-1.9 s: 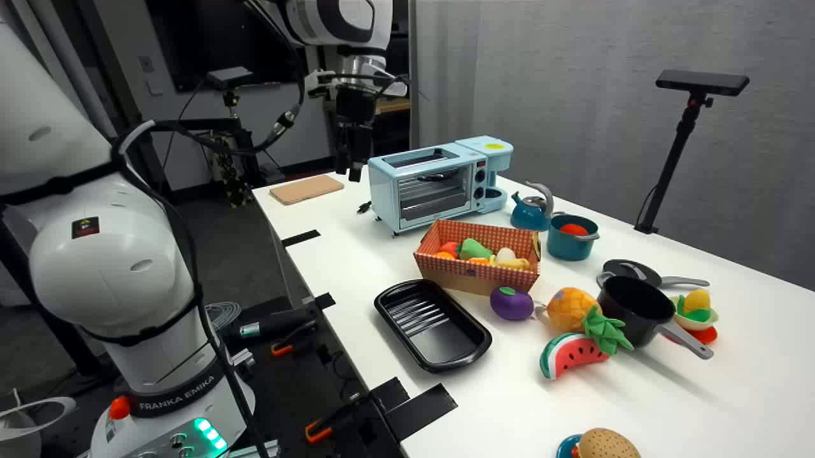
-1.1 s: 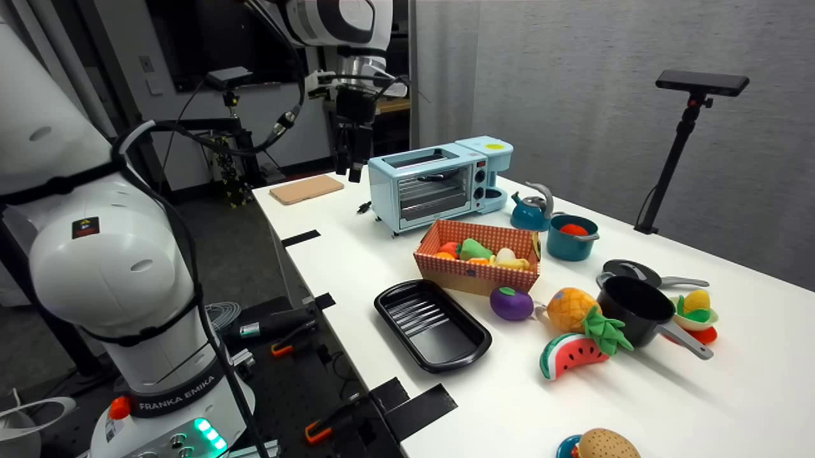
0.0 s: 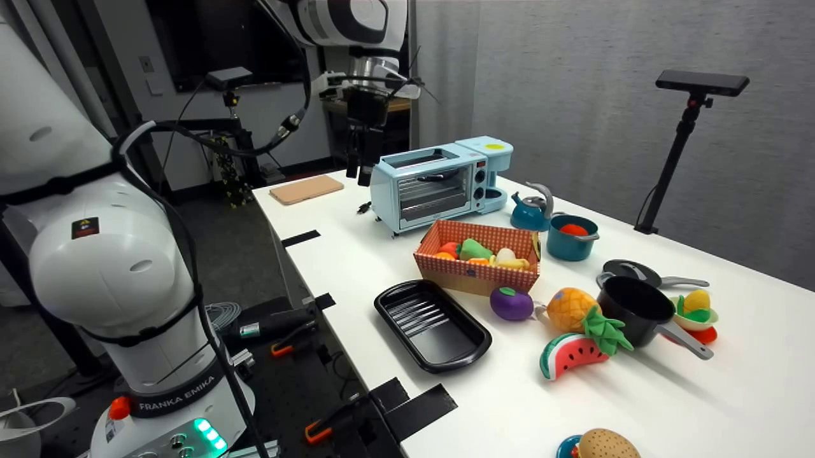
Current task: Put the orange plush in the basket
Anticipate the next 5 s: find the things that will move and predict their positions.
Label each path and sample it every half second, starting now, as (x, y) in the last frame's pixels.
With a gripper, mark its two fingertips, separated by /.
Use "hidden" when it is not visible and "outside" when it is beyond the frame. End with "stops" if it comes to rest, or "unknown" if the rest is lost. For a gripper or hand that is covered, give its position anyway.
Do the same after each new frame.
gripper: (365, 185)/(353, 178) (388, 193)/(379, 183) (410, 209)/(408, 194) (411, 218)/(413, 202) (411, 219)/(413, 202) (429, 223)/(429, 205) (495, 244)/(488, 224) (550, 264)/(540, 242) (573, 282)/(560, 261) (575, 283)/(562, 261) (591, 297)/(576, 271)

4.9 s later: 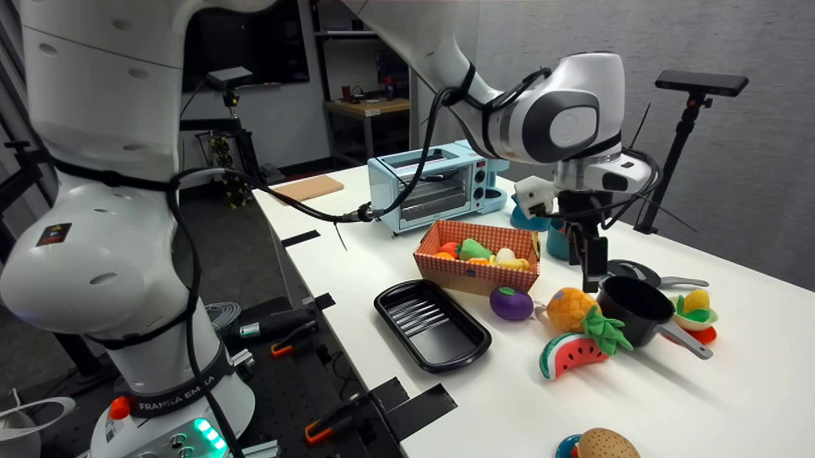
orange pineapple plush: (585, 317) (582, 319) (581, 319) (580, 310) (579, 267) (563, 233) (528, 217) (498, 206) (498, 209) stops
gripper: (591, 290)/(576, 265) (582, 321)/(568, 295) (582, 325)/(569, 302) (581, 313)/(576, 304) (586, 271)/(585, 269) (571, 227)/(569, 226) (528, 207)/(526, 206) (501, 209)/(499, 208) (504, 214)/(490, 206) (511, 212)/(484, 198) (511, 212)/(485, 199)

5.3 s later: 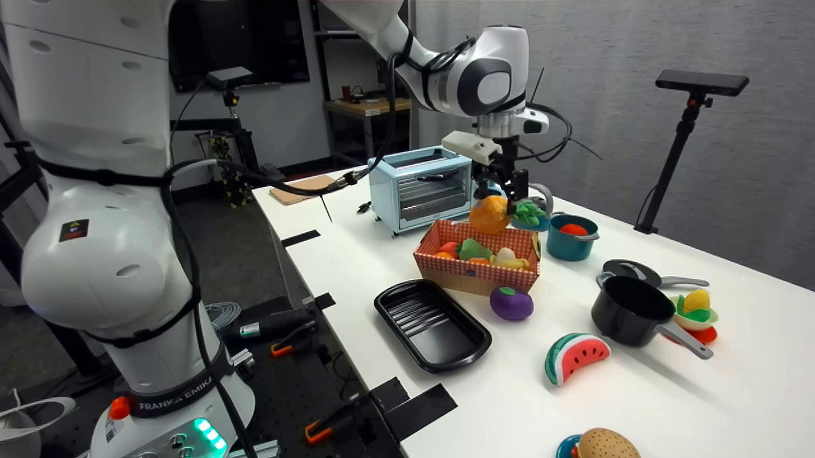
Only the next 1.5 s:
orange pineapple plush: (502, 212) (504, 215) (502, 225) (504, 229)

